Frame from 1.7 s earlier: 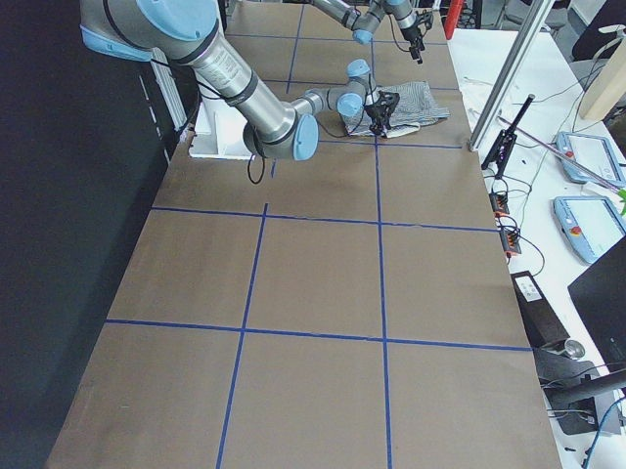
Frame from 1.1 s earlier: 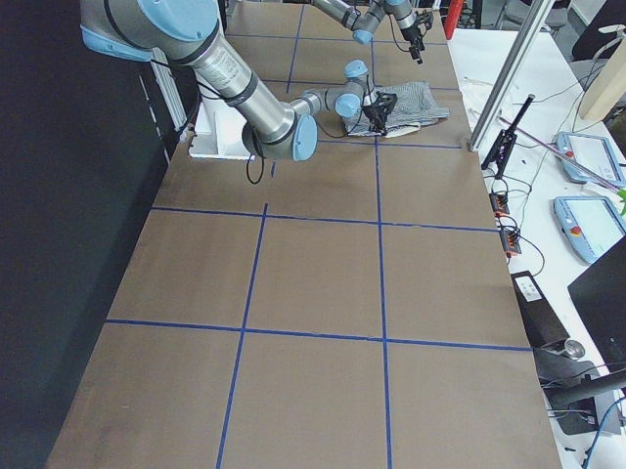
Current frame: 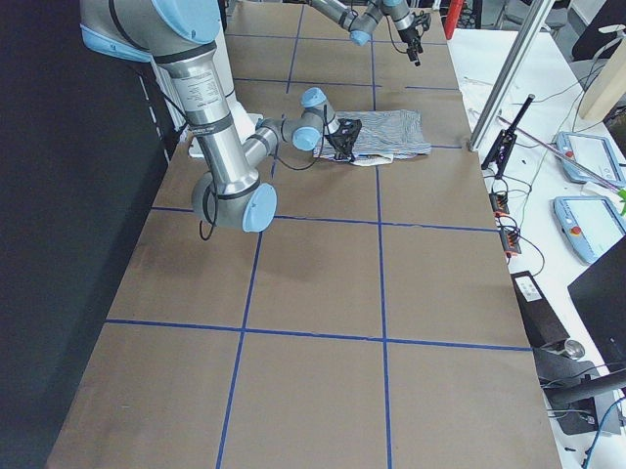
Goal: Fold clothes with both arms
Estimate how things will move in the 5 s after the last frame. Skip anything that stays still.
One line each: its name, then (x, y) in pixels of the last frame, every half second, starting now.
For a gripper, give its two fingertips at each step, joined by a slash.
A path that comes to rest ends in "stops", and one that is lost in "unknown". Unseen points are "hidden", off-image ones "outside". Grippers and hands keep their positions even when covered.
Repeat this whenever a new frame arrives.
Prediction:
robot's right gripper: (354, 161)/(354, 161) (346, 167)/(346, 168) (342, 159)/(340, 171) (329, 150)/(331, 165) (317, 148)/(323, 158) (312, 149)/(316, 155) (311, 150)/(315, 155) (309, 149)/(313, 153) (305, 150)/(309, 154) (308, 153)/(312, 156) (309, 154)/(312, 156)

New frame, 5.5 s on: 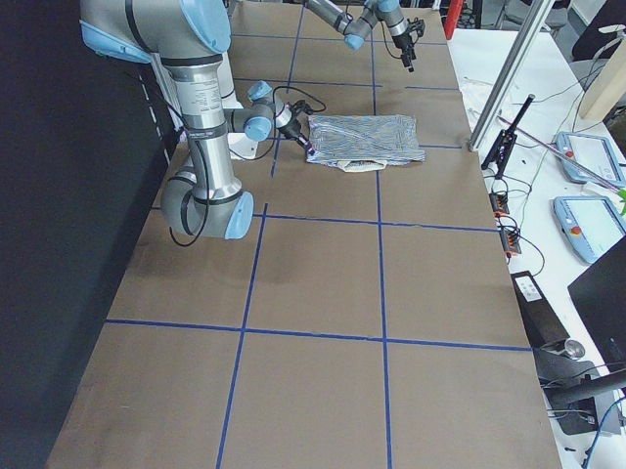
robot's right gripper: (314, 154)/(314, 154) (310, 169)/(311, 169) (301, 170)/(303, 175) (309, 151)/(314, 164) (326, 149)/(332, 158) (329, 157)/(333, 162) (328, 161)/(330, 164) (330, 161)/(330, 161) (332, 159)/(332, 159) (328, 171)/(328, 171) (330, 164)/(334, 172)

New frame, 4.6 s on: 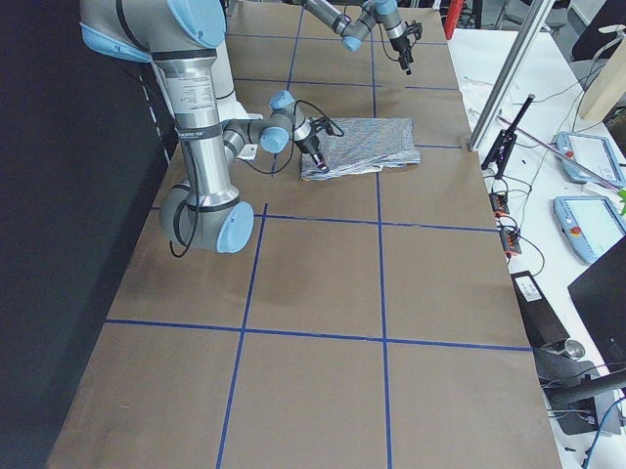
robot's left gripper: (410, 67)/(408, 78) (410, 67)/(408, 78) (409, 68)/(407, 78) (408, 68)/(406, 79) (408, 68)/(405, 79) (407, 68)/(405, 79) (408, 68)/(405, 79) (403, 67)/(401, 76) (367, 81)/(365, 85) (327, 103)/(329, 105) (312, 118)/(316, 119)
robot's right gripper: (328, 172)/(328, 172) (332, 162)/(335, 171) (356, 149)/(363, 161) (364, 156)/(371, 167) (365, 164)/(373, 174) (376, 181)/(385, 190) (384, 182)/(394, 192) (384, 155)/(390, 171) (359, 142)/(359, 162) (333, 134)/(326, 155) (331, 133)/(324, 154)

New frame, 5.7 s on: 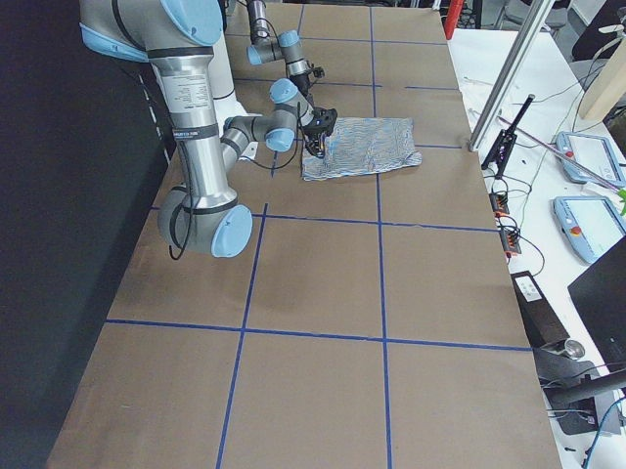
robot's right gripper: (331, 133)/(324, 154) (331, 133)/(324, 154) (331, 134)/(324, 155) (331, 134)/(324, 155) (331, 134)/(324, 155) (331, 134)/(324, 155) (327, 133)/(319, 153) (321, 145)/(311, 159) (320, 151)/(310, 163) (318, 152)/(309, 163) (314, 156)/(305, 167)

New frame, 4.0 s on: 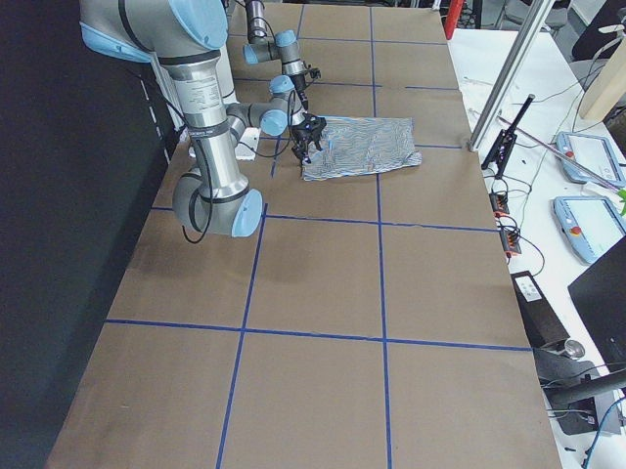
striped shirt: (357, 146) (357, 146) (357, 146) (358, 146) (360, 146) (355, 143) (350, 139) (342, 137) (332, 136) (339, 137) (345, 138)
robot's left gripper: (305, 123)/(305, 123) (305, 123)/(305, 123) (305, 123)/(306, 123) (305, 123)/(306, 123) (305, 123)/(306, 123) (305, 123)/(306, 123) (303, 112)/(303, 112) (291, 80)/(291, 80) (305, 83)/(305, 83) (334, 88)/(334, 88) (347, 99)/(347, 99)
robot's right gripper: (320, 151)/(310, 163) (318, 152)/(309, 163) (314, 156)/(305, 167) (312, 157)/(304, 167) (313, 158)/(307, 165) (313, 160)/(311, 162) (313, 150)/(313, 151) (293, 124)/(293, 124) (304, 122)/(304, 123) (343, 128)/(342, 129) (356, 140)/(356, 140)

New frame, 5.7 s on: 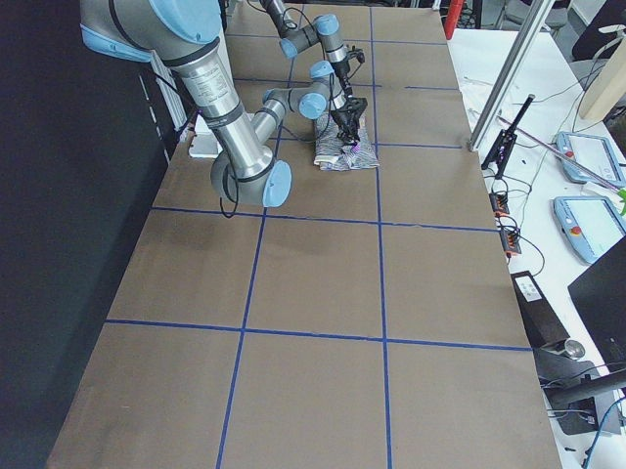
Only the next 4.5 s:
robot's left gripper: (350, 104)/(350, 105) (352, 91)/(352, 99) (353, 89)/(353, 97) (353, 89)/(353, 97) (353, 88)/(353, 96) (353, 88)/(353, 96) (352, 91)/(353, 99) (354, 96)/(355, 106) stops
robot's right gripper: (358, 143)/(356, 145) (358, 125)/(353, 140) (347, 134)/(348, 147) (345, 136)/(347, 149) (353, 141)/(356, 152) (387, 142)/(390, 152) (402, 130)/(406, 143) (390, 131)/(393, 144) (366, 144)/(370, 155) (373, 163)/(379, 171)

